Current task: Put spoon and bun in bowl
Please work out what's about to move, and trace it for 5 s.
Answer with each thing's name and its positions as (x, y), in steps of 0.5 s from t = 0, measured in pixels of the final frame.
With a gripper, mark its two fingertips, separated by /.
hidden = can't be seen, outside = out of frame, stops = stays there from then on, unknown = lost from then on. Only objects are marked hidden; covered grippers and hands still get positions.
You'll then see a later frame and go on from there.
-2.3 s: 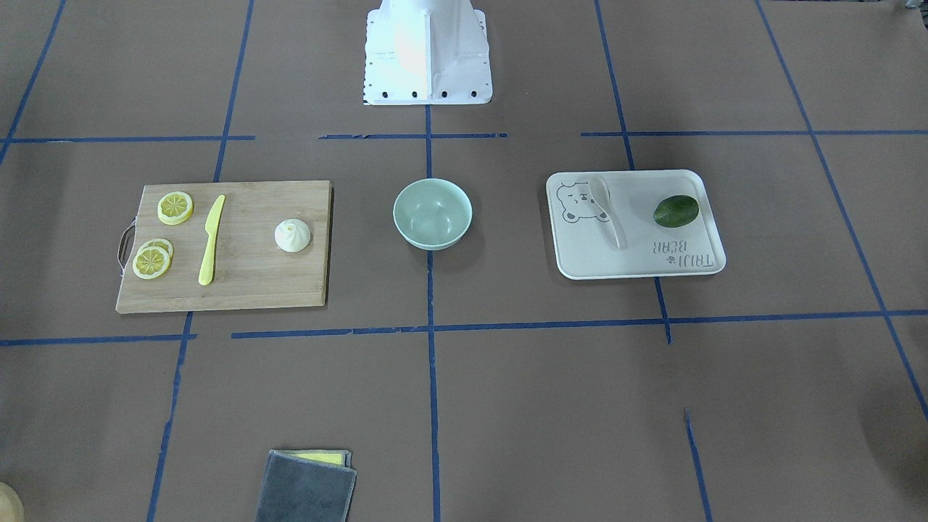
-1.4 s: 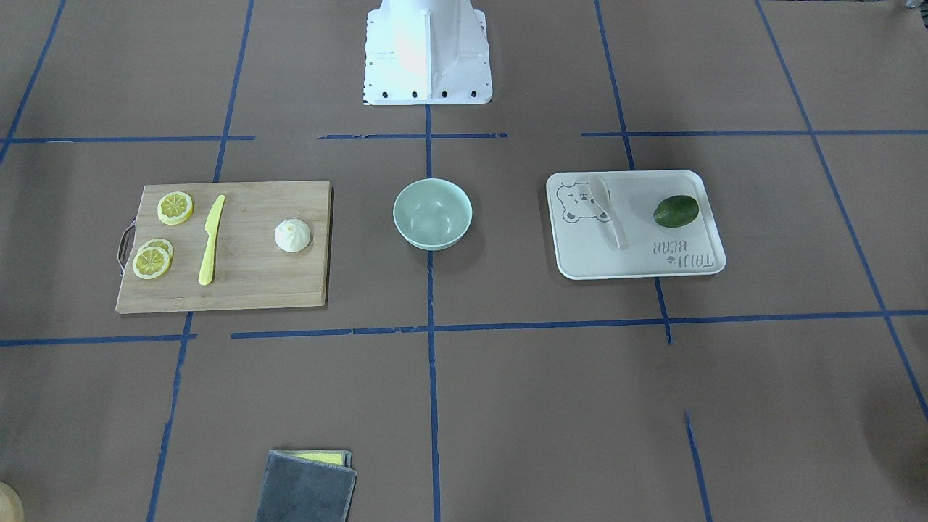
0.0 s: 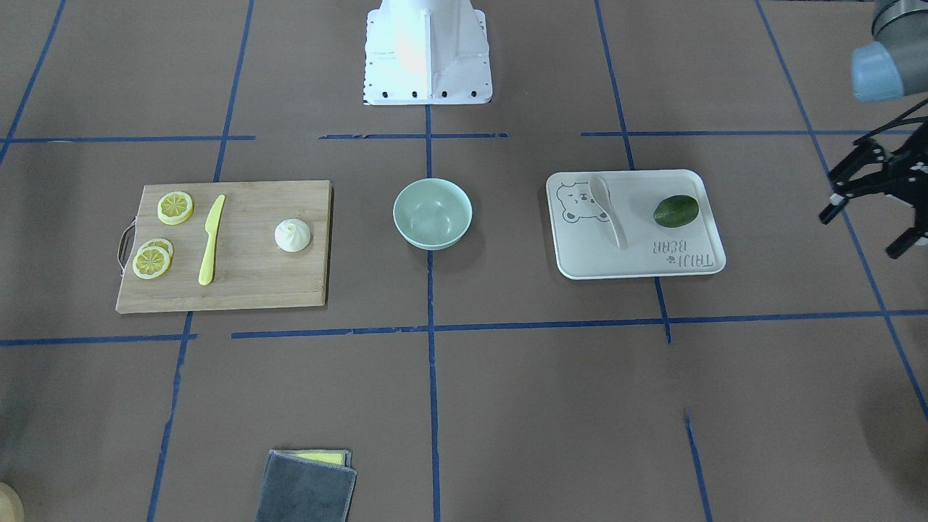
white spoon: (606, 210) (606, 210) (606, 210) (606, 210) (606, 210) (606, 210) (606, 210) (606, 210) (594, 210) (557, 209) (507, 215)
robot's left gripper: (816, 252)/(756, 227) (717, 230)/(664, 225) (648, 217)/(610, 222) (633, 224)/(598, 229) (635, 228)/(603, 234) (633, 228)/(602, 233) (630, 227)/(600, 232) (618, 229)/(608, 231) (610, 227)/(602, 229) (558, 227)/(550, 229) (496, 237)/(488, 240)

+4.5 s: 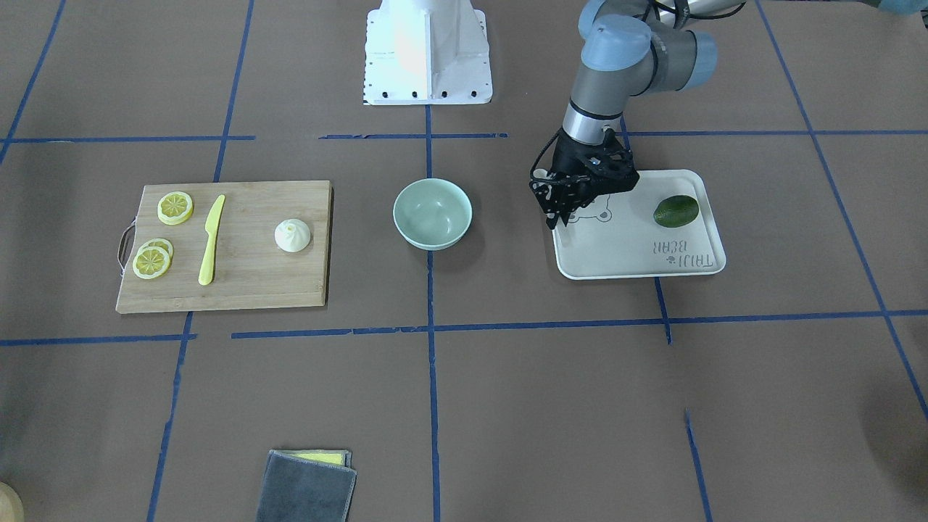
white spoon: (554, 209) (503, 215) (475, 219) (461, 223) (447, 226) stops
robot's left gripper: (554, 227)/(545, 229) (493, 239)/(485, 242) (467, 240)/(459, 244) (498, 228)/(456, 234) (620, 254)/(562, 242) (904, 277)/(830, 253) outside outside stops
robot's right gripper: outside outside outside outside outside (15, 223)/outside (167, 223)/(98, 243) (273, 221)/(214, 234) (304, 223)/(258, 231) (306, 227)/(264, 234) (303, 232)/(284, 235)

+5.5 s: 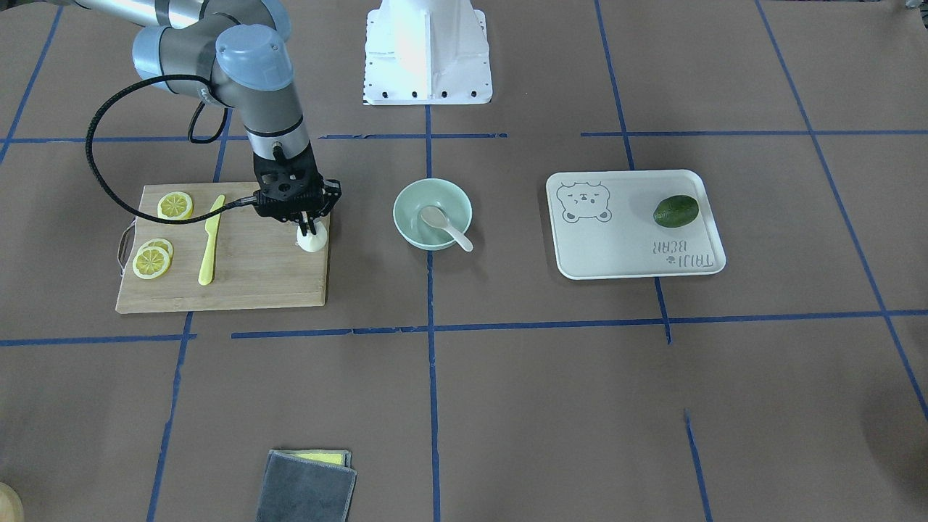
white round bun: (312, 236) (380, 224) (398, 223) (410, 223) (422, 223) stops
robot's right gripper: (309, 231)/(304, 232) (376, 218)/(371, 219) (426, 213)/(422, 214) (429, 207)/(407, 209) (399, 212)/(343, 223) (127, 281)/(47, 308) outside outside outside outside outside

